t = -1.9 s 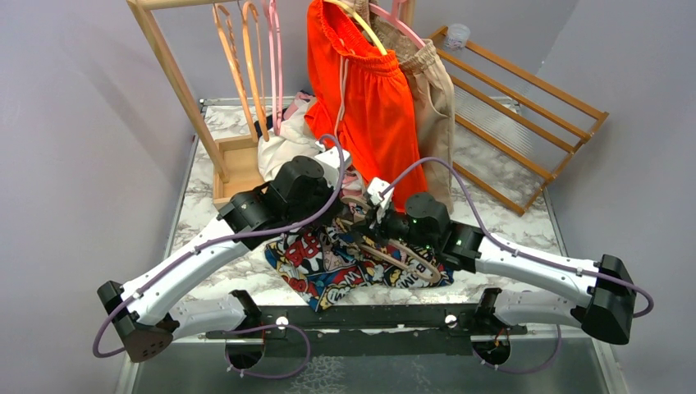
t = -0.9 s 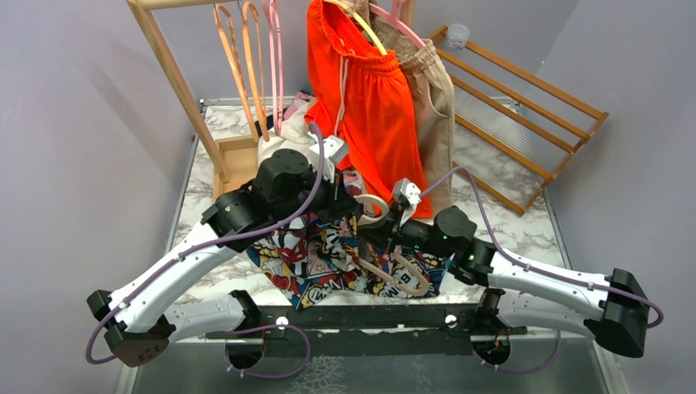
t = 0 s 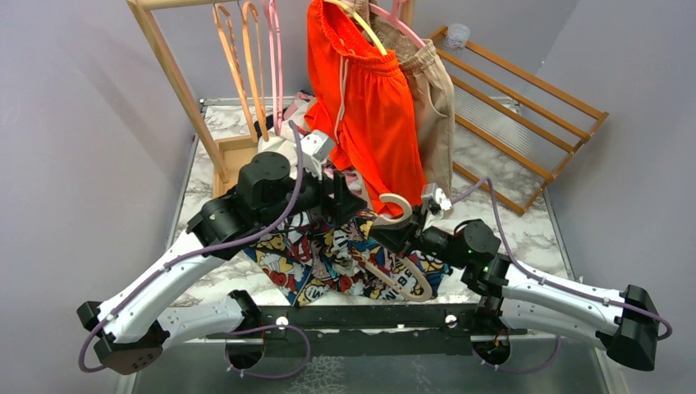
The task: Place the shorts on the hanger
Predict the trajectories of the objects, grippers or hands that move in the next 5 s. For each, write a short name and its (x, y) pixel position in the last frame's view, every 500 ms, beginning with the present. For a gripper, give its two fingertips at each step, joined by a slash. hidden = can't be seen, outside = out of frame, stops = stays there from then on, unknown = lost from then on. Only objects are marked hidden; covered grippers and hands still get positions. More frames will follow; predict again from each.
colorful comic-print shorts: (340, 253) (346, 229) (349, 229) (351, 230) (346, 234) (340, 238) (338, 242) (348, 237) (355, 236) (349, 251) (347, 259)
beige hanger: (372, 242) (384, 233) (389, 233) (392, 233) (391, 235) (390, 236) (393, 239) (405, 235) (415, 234) (411, 248) (406, 256)
robot's left gripper: (343, 186)/(366, 202) (279, 186)/(305, 205) (299, 186)/(320, 209) (311, 175)/(330, 196) (320, 179)/(321, 180) (326, 165)/(326, 166) (303, 142)/(331, 177) (257, 171)/(287, 193) (274, 171)/(298, 194) (342, 163)/(352, 205) (374, 196)/(373, 228)
robot's right gripper: (364, 226)/(365, 225) (389, 212)/(389, 211) (394, 213)/(395, 212) (394, 212)/(394, 211) (395, 212)/(396, 211) (392, 216)/(392, 215) (391, 221)/(391, 220) (419, 217)/(420, 216) (426, 220)/(426, 219) (415, 231)/(415, 230) (407, 241)/(407, 240)

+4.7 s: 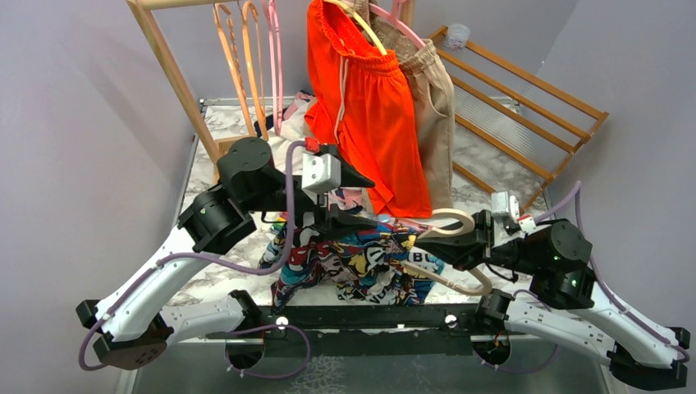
colorful comic-print shorts: (347, 257) (346, 259) (345, 260) (344, 259) (341, 253) (345, 253) (348, 251) (350, 254) (349, 262) (346, 269) (345, 271)
beige hanger: (409, 254) (405, 256) (403, 256) (399, 255) (395, 250) (392, 250) (393, 249) (395, 254) (393, 261) (388, 268) (384, 268)
robot's left gripper: (374, 185)/(377, 222) (377, 206)/(376, 232) (383, 229)/(383, 238) (388, 234)/(388, 234) (392, 226)/(392, 226) (399, 217)/(399, 234) (389, 195)/(391, 245) (375, 198)/(378, 248) (383, 216)/(383, 259) (387, 230)/(386, 265) (384, 252)/(384, 258)
robot's right gripper: (411, 237)/(411, 236) (406, 242)/(406, 241) (401, 241)/(401, 240) (396, 241)/(396, 240) (394, 238)/(394, 237) (391, 238)/(391, 237) (394, 235)/(394, 234) (398, 240)/(398, 239) (397, 249)/(397, 248) (390, 250)/(390, 249) (387, 251)/(387, 250)

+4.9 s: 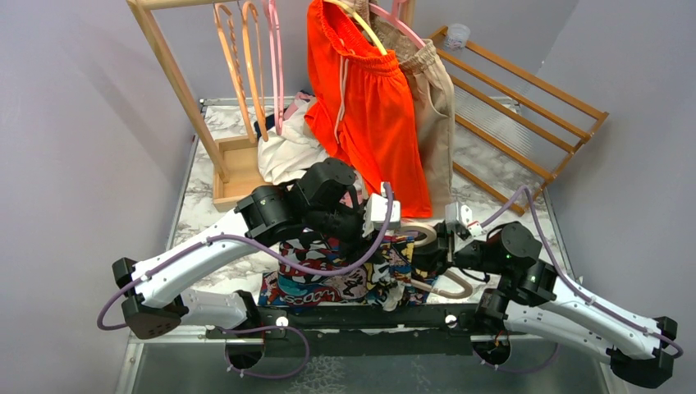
colorful comic-print shorts: (345, 271) (345, 272) (345, 274) (341, 264) (336, 256) (338, 264) (344, 274) (344, 277) (345, 278) (346, 278) (342, 270)
beige hanger: (385, 268) (382, 267) (368, 251) (349, 228) (331, 207) (345, 225) (368, 250) (375, 254) (376, 254) (380, 256) (364, 240)
robot's left gripper: (385, 246)/(384, 261) (382, 255)/(382, 257) (367, 251)/(367, 253) (345, 231)/(345, 233) (304, 217)/(305, 219) (321, 234)/(321, 236) (355, 251)/(355, 253) (359, 252)/(359, 254) (363, 249)/(363, 256) (366, 246)/(366, 260) (364, 247)/(364, 249)
robot's right gripper: (388, 251)/(388, 250) (385, 255)/(386, 251) (393, 262)/(393, 239) (412, 243)/(417, 219) (411, 226)/(420, 208) (436, 238)/(437, 208) (386, 245)/(384, 217) (366, 232)/(365, 230) (365, 231)/(365, 230) (365, 232)/(365, 230) (367, 238)/(365, 222)

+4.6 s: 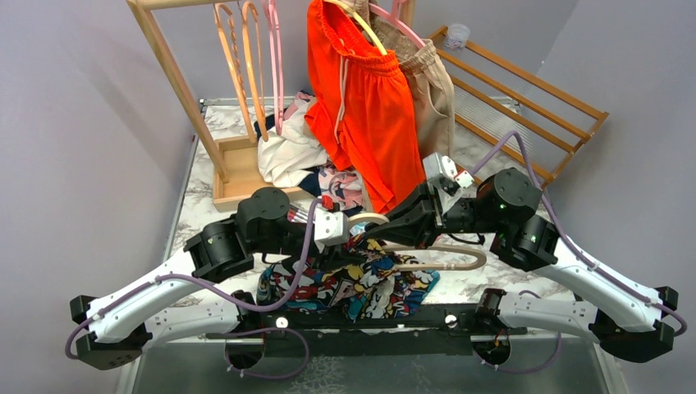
colorful comic-print shorts: (346, 278) (341, 268) (335, 259) (330, 251) (328, 246) (327, 236) (334, 197) (337, 174) (338, 222) (334, 237) (340, 248)
beige hanger: (381, 256) (359, 236) (337, 217) (318, 199) (317, 190) (314, 176) (298, 143) (312, 112) (322, 176) (320, 194) (335, 212)
robot's left gripper: (366, 249)/(367, 258) (358, 244)/(358, 246) (303, 218)/(304, 220) (295, 213)/(296, 215) (296, 207)/(297, 209) (294, 193)/(295, 195) (272, 183)/(273, 186) (282, 144)/(284, 147) (298, 194)/(299, 196) (297, 211)/(298, 213) (318, 226)/(319, 228)
robot's right gripper: (365, 232)/(365, 230) (372, 246)/(369, 211) (425, 226)/(437, 192) (384, 223)/(400, 212) (371, 239)/(387, 232) (368, 221)/(368, 221) (416, 171)/(416, 170) (441, 124)/(441, 124) (407, 184)/(407, 184) (427, 179)/(427, 179) (431, 184)/(432, 184)

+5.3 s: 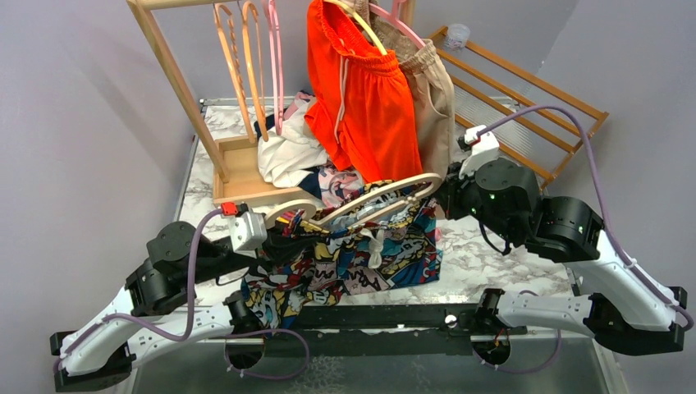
colorful comic-print shorts: (343, 253) (342, 255) (344, 258) (350, 258) (354, 252) (351, 244) (349, 238) (351, 232) (352, 232) (351, 232) (345, 232)
beige hanger: (343, 222) (341, 228) (345, 236) (349, 239) (350, 235) (347, 231) (343, 228) (340, 226) (338, 227) (335, 227) (330, 224)
robot's left gripper: (321, 232)/(321, 234) (317, 239)/(318, 241) (324, 242)/(324, 244) (340, 245)/(341, 247) (338, 232)/(339, 234) (341, 227)/(342, 228) (336, 230)/(337, 231) (328, 233)/(329, 234) (327, 235)/(328, 236) (323, 236)/(324, 237) (313, 231)/(314, 232)
robot's right gripper: (435, 187)/(435, 187) (439, 186)/(439, 186) (438, 189)/(439, 189) (415, 201)/(415, 201) (392, 201)/(393, 201) (369, 224)/(369, 224) (352, 235)/(365, 218) (402, 210)/(422, 190) (392, 195)/(414, 188) (397, 185)/(397, 185) (396, 209)/(396, 209)

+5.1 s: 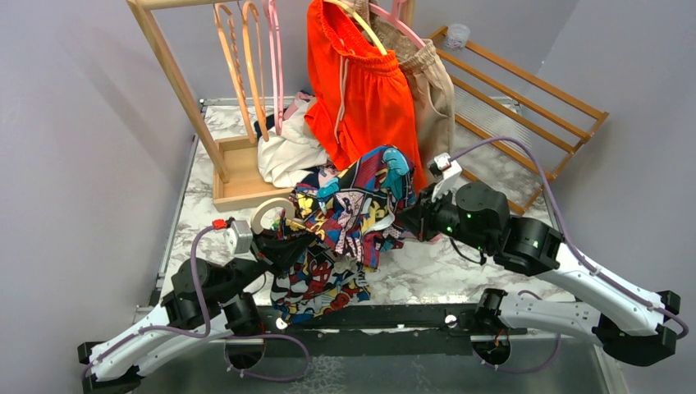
colorful comic-print shorts: (344, 232) (348, 248) (354, 263) (361, 272) (366, 273) (367, 270) (368, 274) (369, 278) (371, 278) (373, 275) (375, 273)
beige hanger: (328, 223) (337, 239) (346, 254) (352, 262) (357, 265) (361, 265) (364, 267) (366, 269) (370, 267) (375, 259) (378, 255)
robot's left gripper: (313, 230)/(313, 231) (320, 238)/(321, 239) (336, 259)/(336, 260) (344, 267)/(344, 269) (346, 271)/(346, 272) (352, 272)/(352, 273) (349, 271)/(350, 273) (357, 275)/(357, 277) (359, 274)/(360, 275) (339, 252)/(341, 261) (317, 225)/(323, 237)
robot's right gripper: (396, 216)/(397, 215) (411, 216)/(422, 198) (399, 222)/(408, 202) (392, 252)/(395, 232) (385, 248)/(385, 247) (385, 211)/(385, 211) (381, 227)/(393, 206) (376, 255)/(375, 228) (360, 247)/(360, 245) (384, 229)/(384, 228) (398, 211)/(399, 210)

